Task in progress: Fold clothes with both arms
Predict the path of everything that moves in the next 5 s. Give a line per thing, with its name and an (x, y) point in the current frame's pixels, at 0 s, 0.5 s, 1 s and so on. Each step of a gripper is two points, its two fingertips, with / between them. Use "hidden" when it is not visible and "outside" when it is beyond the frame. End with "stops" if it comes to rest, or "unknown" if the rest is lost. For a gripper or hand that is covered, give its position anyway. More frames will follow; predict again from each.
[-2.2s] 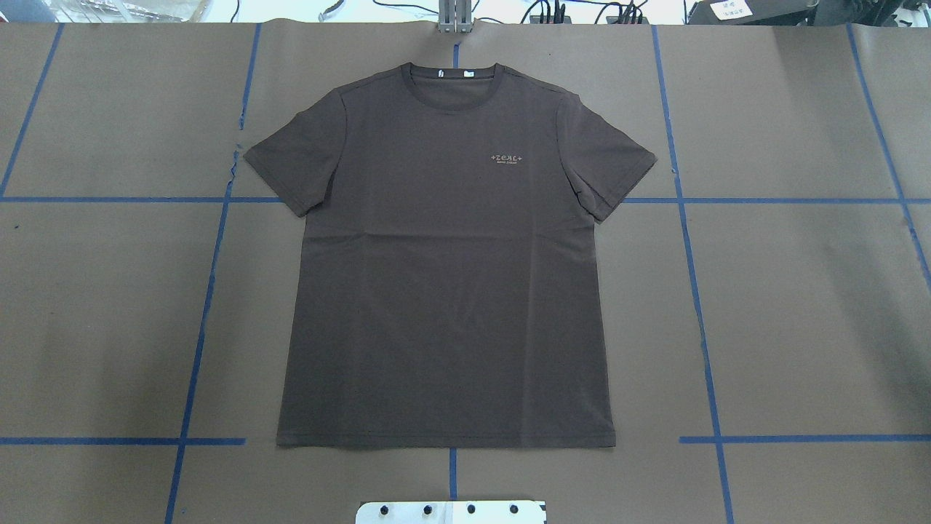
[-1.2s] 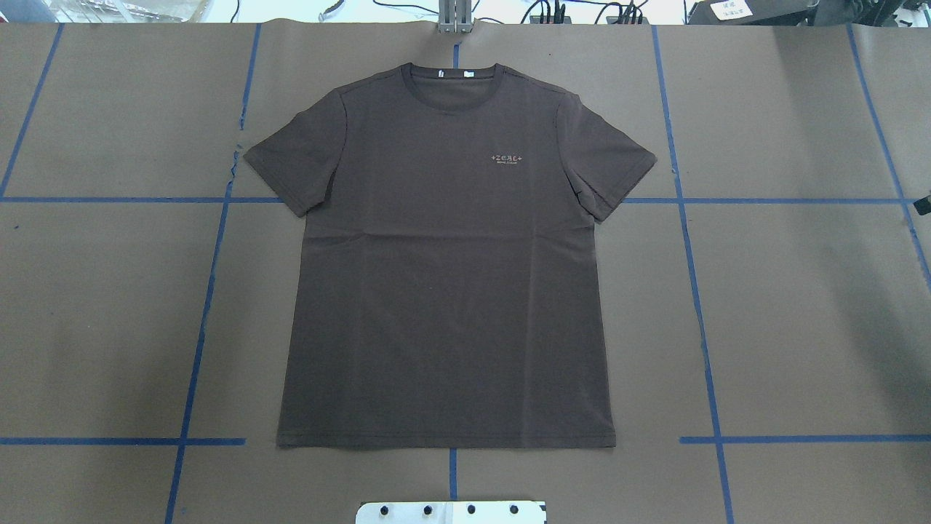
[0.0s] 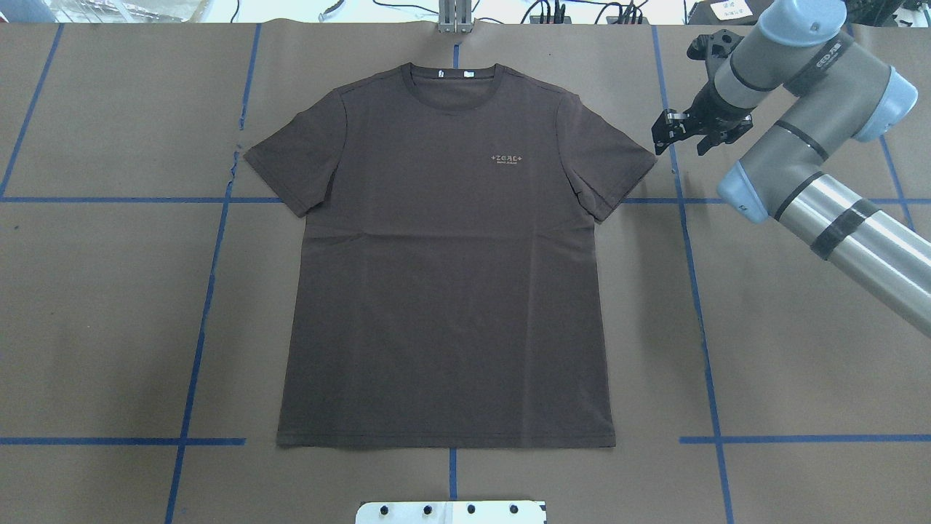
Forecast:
robot's left gripper: outside outside outside outside outside outside outside outside (137, 173)/(186, 169) (212, 160)/(256, 155) (227, 161)/(263, 158)
robot's right gripper: (657, 153)/(697, 153) (631, 156)/(674, 161) (637, 159)/(657, 162) (633, 157)/(640, 158) (579, 152)/(580, 152) (546, 143)/(548, 143) (531, 142)/(538, 143) (525, 142)/(564, 150) (584, 140)/(631, 154) (624, 149)/(671, 165) (630, 153)/(677, 169)

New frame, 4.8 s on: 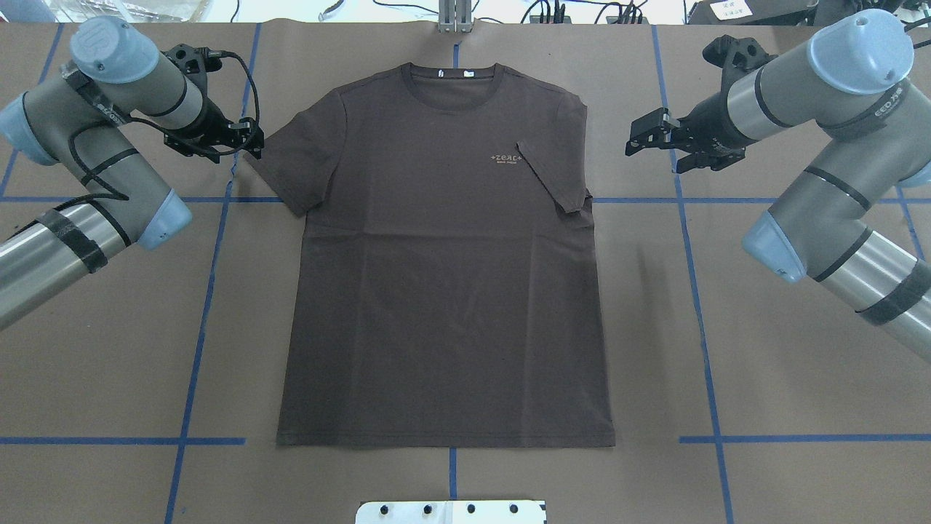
robot's left gripper: (219, 159)/(259, 155) (234, 161)/(265, 159) (240, 161)/(264, 159) (259, 155)/(262, 155) (302, 134)/(303, 133) (359, 148)/(360, 147) (366, 143)/(366, 143) (370, 139)/(376, 137) (336, 196)/(370, 184) (321, 215)/(361, 200) (307, 223)/(355, 202)
robot's right gripper: (628, 152)/(676, 168) (631, 152)/(678, 169) (632, 152)/(679, 168) (633, 153)/(680, 169) (634, 154)/(682, 170) (637, 156)/(684, 172) (638, 158)/(685, 174) (624, 169)/(672, 184) (568, 248)/(617, 267) (567, 355)/(616, 384) (587, 423)/(638, 453)

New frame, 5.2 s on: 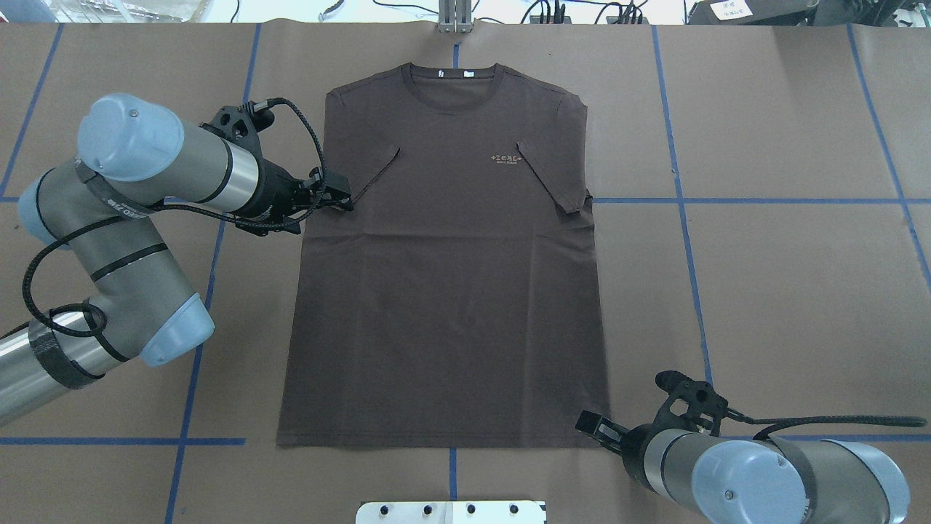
robot's left gripper: (302, 226)/(350, 206) (300, 230)/(348, 209) (302, 229)/(351, 208) (306, 231)/(354, 209) (297, 328)/(346, 305) (278, 393)/(325, 377) (273, 425)/(319, 409) (275, 443)/(316, 427) (282, 440)/(303, 432) (272, 443)/(299, 433) (283, 440)/(289, 438)
robot's right gripper: (588, 428)/(639, 457) (588, 431)/(636, 458) (601, 438)/(620, 449) (608, 445)/(609, 445) (606, 442)/(607, 442) (608, 440)/(609, 441) stops

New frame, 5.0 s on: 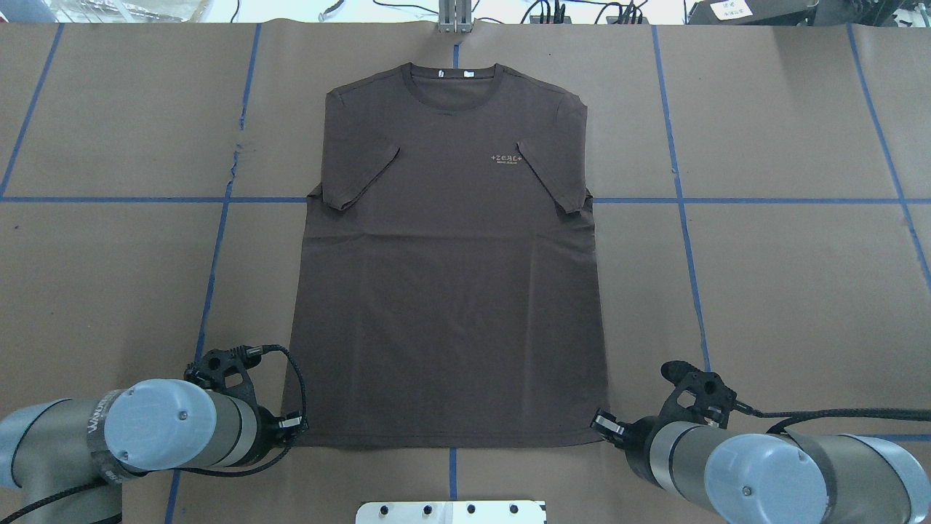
dark brown T-shirt: (449, 263) (449, 263) (449, 263) (449, 263) (449, 263) (450, 264) (451, 266) (465, 289) (471, 283) (471, 258) (470, 215)
robot's left gripper: (283, 440)/(287, 438) (288, 441)/(289, 440) (282, 447)/(284, 446) (269, 453)/(298, 443) (270, 451)/(298, 441) (273, 449)/(295, 442) (289, 444)/(290, 444) (300, 449)/(301, 449) (305, 463)/(306, 462) (320, 352)/(321, 352) (325, 214)/(326, 214)
robot's right gripper: (609, 434)/(610, 435) (610, 434)/(611, 435) (613, 435)/(614, 436) (614, 435)/(615, 436) (614, 435)/(615, 435) (615, 435)/(616, 435) (617, 435)/(618, 435) (635, 466)/(636, 467) (649, 467)/(650, 468) (625, 356)/(626, 357) (613, 209)/(614, 209)

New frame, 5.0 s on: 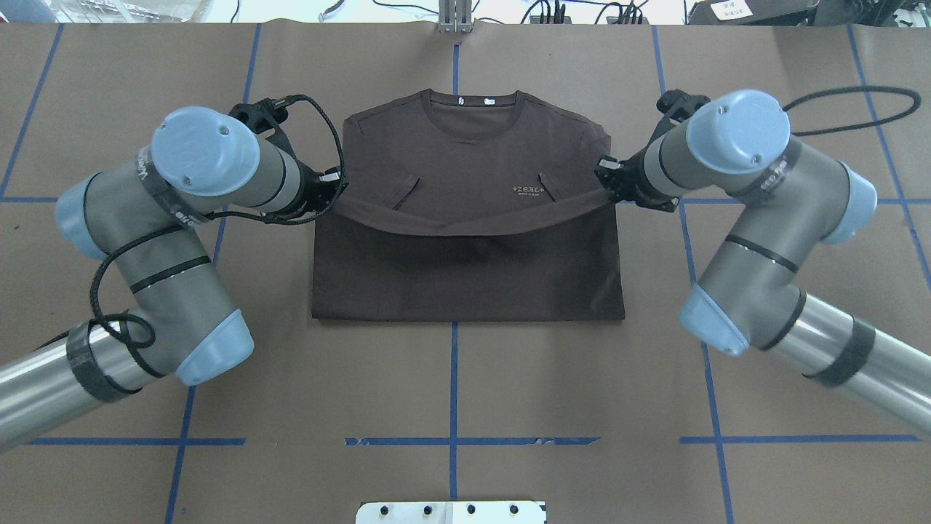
dark brown T-shirt: (470, 211) (470, 203) (471, 194) (471, 190) (471, 189) (471, 189) (471, 189) (471, 189) (472, 190) (490, 210) (527, 268)
robot's left gripper: (325, 205)/(326, 205) (324, 147)/(325, 146) (336, 125)/(337, 125) (337, 116)/(338, 115) (340, 123)/(359, 114) (341, 124)/(362, 112) (339, 118)/(360, 107) (337, 115)/(358, 103) (335, 116)/(357, 103) (335, 116)/(356, 104) (353, 120)/(373, 105)
robot's right gripper: (615, 198)/(616, 198) (623, 132)/(624, 132) (618, 128)/(619, 128) (619, 130)/(621, 131) (603, 127)/(626, 138) (600, 212)/(632, 232) (591, 255)/(624, 276) (590, 269)/(619, 286) (603, 275)/(611, 280) (613, 284)/(613, 284) (647, 385)/(647, 385)

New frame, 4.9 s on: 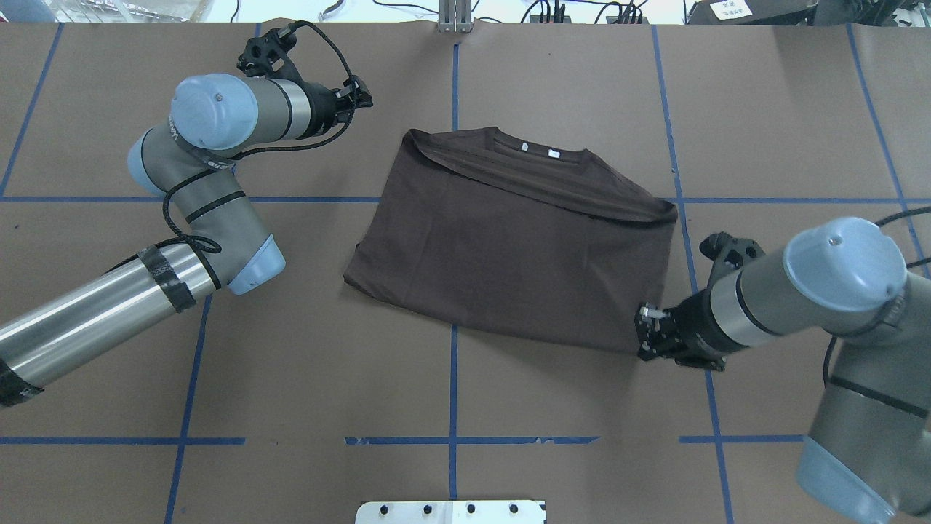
dark brown T-shirt: (516, 240) (564, 367) (570, 376) (570, 376) (570, 376) (570, 375) (556, 366) (506, 314) (463, 254) (454, 242) (454, 242)
robot's left gripper: (347, 117)/(368, 103) (363, 147)/(383, 130) (362, 226)/(385, 206) (376, 340)/(401, 322) (371, 356)/(395, 341) (384, 354)/(400, 344) (379, 323)/(379, 322) (369, 202)/(370, 202) (371, 101)/(371, 101) (348, 108)/(372, 93) (325, 134)/(352, 117)
robot's right gripper: (641, 350)/(641, 351) outside (636, 478)/(691, 500) (633, 324)/(688, 361) (637, 306)/(691, 344) (637, 306)/(691, 343) (635, 305)/(689, 342) (630, 291)/(682, 329) (611, 272)/(662, 310) (550, 254)/(599, 287) (497, 305)/(550, 318)

